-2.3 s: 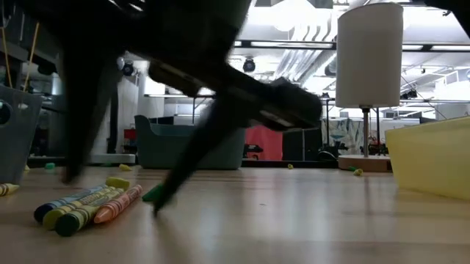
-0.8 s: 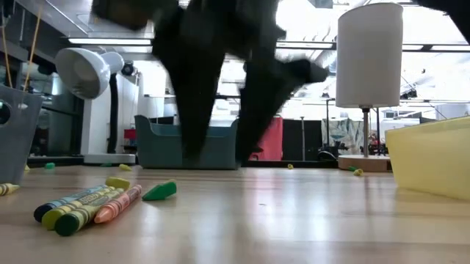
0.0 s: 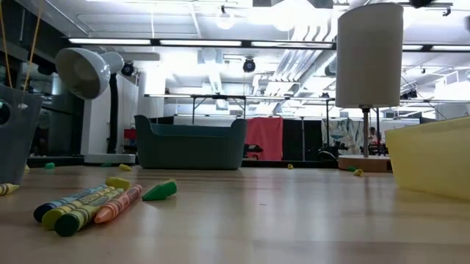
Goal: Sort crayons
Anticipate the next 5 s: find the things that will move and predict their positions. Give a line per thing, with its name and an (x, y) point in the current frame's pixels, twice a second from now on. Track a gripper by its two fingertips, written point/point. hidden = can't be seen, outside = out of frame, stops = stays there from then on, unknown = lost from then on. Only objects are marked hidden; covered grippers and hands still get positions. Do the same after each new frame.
blue crayon: (70, 202) (70, 202) (61, 203) (45, 202) (33, 197) hidden (206, 3) (242, 12) (249, 9) (250, 5) (281, 166)
yellow crayon: (78, 207) (78, 207) (69, 207) (55, 203) (49, 186) (62, 205) stops
green crayon: (88, 212) (88, 212) (89, 213) (92, 213) (99, 213) (106, 213) stops
orange crayon: (118, 204) (118, 204) (120, 204) (123, 204) (129, 203) stops
yellow eraser cap: (117, 183) (117, 183) (117, 183) (118, 183) (121, 184) (128, 183) stops
gray plastic bin: (16, 135) (9, 134) (5, 130) (3, 124) (3, 120) stops
robot's left gripper: outside (168, 89)/(199, 63) (86, 179)/(121, 174) (89, 201)/(106, 200) (113, 178)/(114, 178) (162, 71)/(162, 71) outside outside outside outside outside
robot's right gripper: outside outside/(469, 65) (435, 53)/(435, 74) (424, 54)/(425, 74) (424, 53)/(425, 74) (422, 51)/(424, 72) (369, 23)/(373, 46) outside outside outside outside

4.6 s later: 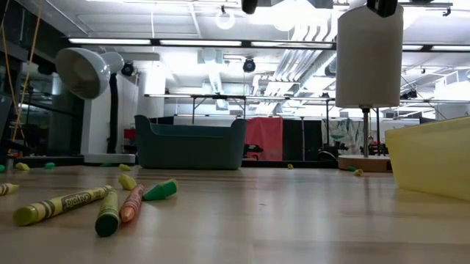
blue crayon: (250, 4) (281, 166) (280, 166) (280, 166) (280, 166) (280, 166) (279, 113) (278, 60) hidden hidden hidden
robot's right gripper: outside outside (270, 84)/(274, 89) (267, 138)/(274, 139) (275, 162)/(283, 162) (284, 171)/(287, 170) (262, 118)/(263, 118) (260, 67)/(260, 67) outside outside outside

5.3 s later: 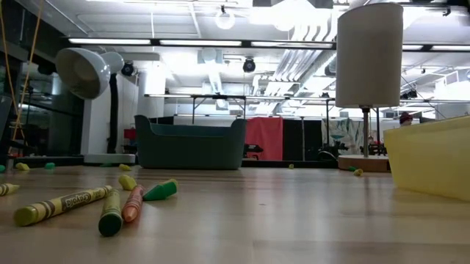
orange crayon: (133, 203) (133, 203) (133, 203) (133, 203) (211, 197) (242, 172) (324, 114) (379, 83) hidden hidden hidden
green eraser cap: (160, 191) (160, 191) (160, 191) (160, 191) (184, 189) (219, 186) (268, 181) stops
yellow eraser cap: (169, 184) (169, 184) (169, 184) (169, 184) (169, 184) (174, 183) (181, 183) stops
robot's right gripper: outside/(447, 5) (170, 70)/(213, 94) (144, 170)/(207, 185) (147, 220)/(212, 230) (219, 220)/(270, 216) (263, 212)/(265, 211) (346, 126)/(345, 126) (318, 44)/(318, 45) outside outside outside

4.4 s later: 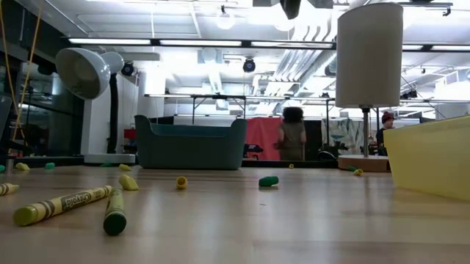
robot's left gripper: outside outside outside outside (187, 62)/(187, 62) (196, 136)/(196, 136) (197, 115)/(207, 110) outside outside (63, 100)/(90, 87) (70, 181)/(102, 176)
robot's right gripper: outside outside outside outside/(256, 1) (278, 18)/(287, 35) (273, 31)/(285, 49) (272, 34)/(283, 52) (273, 8)/(282, 33) outside/(282, 27) (284, 18)/(292, 41) (287, 21)/(295, 44)

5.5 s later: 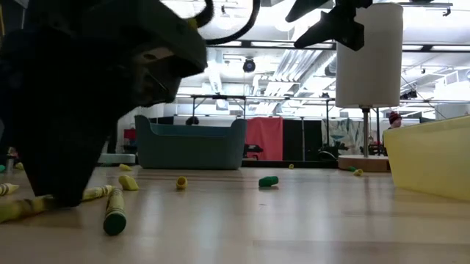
green crayon: (115, 212) (146, 212) (177, 211) (205, 210) (227, 209) (244, 208) (250, 208) (251, 208) (255, 208) (297, 204) (357, 159)
robot's left gripper: (57, 208)/(73, 209) (137, 42)/(137, 41) outside outside outside outside outside outside outside outside outside
robot's right gripper: (287, 22)/(295, 45) (283, 6)/(290, 32) outside outside outside outside outside (265, 30)/(294, 62) (223, 177)/(272, 179) (302, 206)/(304, 205) (366, 188)/(366, 188)

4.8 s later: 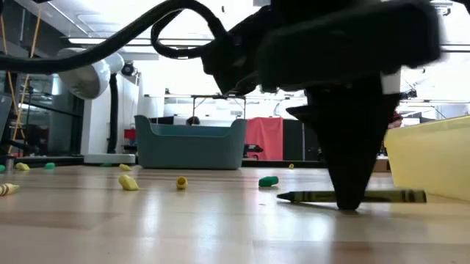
green crayon: (352, 197) (363, 102) hidden hidden hidden hidden hidden hidden hidden hidden hidden
robot's right gripper: (355, 194)/(355, 193) (343, 104)/(343, 104) outside outside outside outside outside (259, 1)/(269, 20) outside/(274, 13) outside outside/(165, 11)

